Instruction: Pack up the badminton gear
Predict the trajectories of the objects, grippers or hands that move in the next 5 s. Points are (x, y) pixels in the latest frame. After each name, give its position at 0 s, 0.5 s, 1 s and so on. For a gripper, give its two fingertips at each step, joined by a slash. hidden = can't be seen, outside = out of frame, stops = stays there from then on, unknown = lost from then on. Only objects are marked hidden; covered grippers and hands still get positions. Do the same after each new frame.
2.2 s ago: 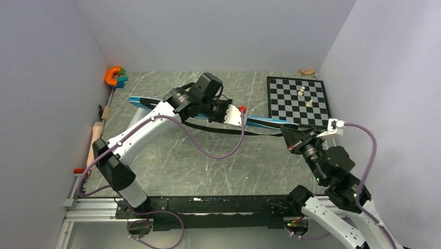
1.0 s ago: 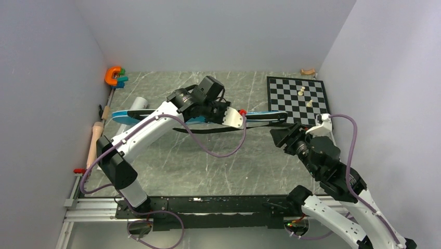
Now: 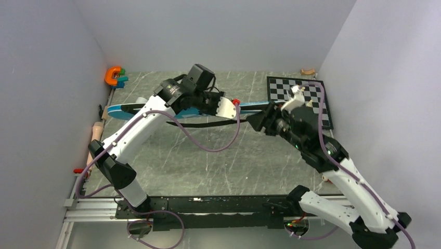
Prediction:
blue racket bag: (187, 111) (181, 109) (181, 109) (181, 109) (181, 109) (183, 111) (189, 113) (188, 113) (186, 112) (161, 106) (179, 124)
robot's left gripper: (221, 108)/(221, 108) (212, 104)/(212, 104) (212, 105)/(212, 105) (212, 106)/(212, 106) (213, 106)/(213, 107) (215, 107)/(215, 107) (218, 108)/(218, 109) (216, 111)/(216, 111) (214, 110)/(214, 110) (195, 101)/(195, 102) (215, 130)/(215, 130)
robot's right gripper: (248, 116)/(259, 118) (258, 103)/(262, 105) (257, 111)/(259, 113) (260, 106)/(262, 108) (261, 104)/(263, 106) (266, 104)/(266, 104) (276, 108)/(276, 108) (277, 111)/(277, 111) (277, 116)/(277, 116) (283, 117)/(283, 117) (287, 109)/(289, 115)

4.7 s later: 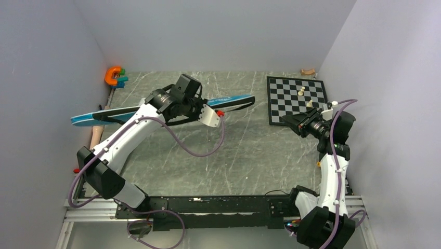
blue racket bag: (162, 111) (189, 131) (209, 133) (214, 131) (215, 131) (215, 131) (215, 131) (216, 131) (220, 131) (225, 132) (225, 132)
white shuttlecock tube: (125, 136) (125, 136) (125, 136) (125, 136) (125, 136) (126, 136) (127, 137) (142, 138) (163, 143) (180, 148) (186, 150)
robot's left gripper: (197, 106)/(197, 106) (222, 143)/(221, 143) (232, 150)/(231, 150) (239, 134)/(232, 140) (212, 86)/(211, 107) (123, 107)/(140, 116) (120, 135)/(136, 141) (140, 138)/(153, 147) (157, 144)/(169, 155) (175, 148)/(184, 154) (177, 148)/(185, 155)
robot's right gripper: (284, 116)/(284, 118) (285, 111)/(288, 116) (279, 115)/(282, 121) (276, 117)/(280, 124) (272, 116)/(279, 126) (264, 117)/(274, 129) (265, 115)/(275, 126) (265, 116)/(276, 127) (266, 116)/(277, 127) stops

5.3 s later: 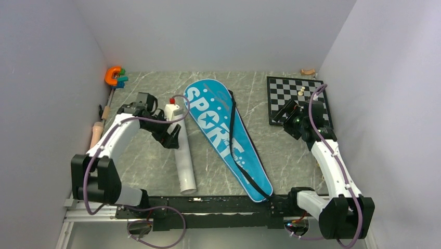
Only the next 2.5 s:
robot's left gripper: (169, 136)/(179, 147) (136, 118)/(152, 124) (141, 116)/(157, 122) (143, 121)/(160, 127) stops
robot's right gripper: (272, 116)/(285, 128) (296, 117)/(312, 129) (295, 120)/(312, 129) (290, 124)/(308, 131) (290, 118)/(308, 124) (289, 118)/(307, 125)

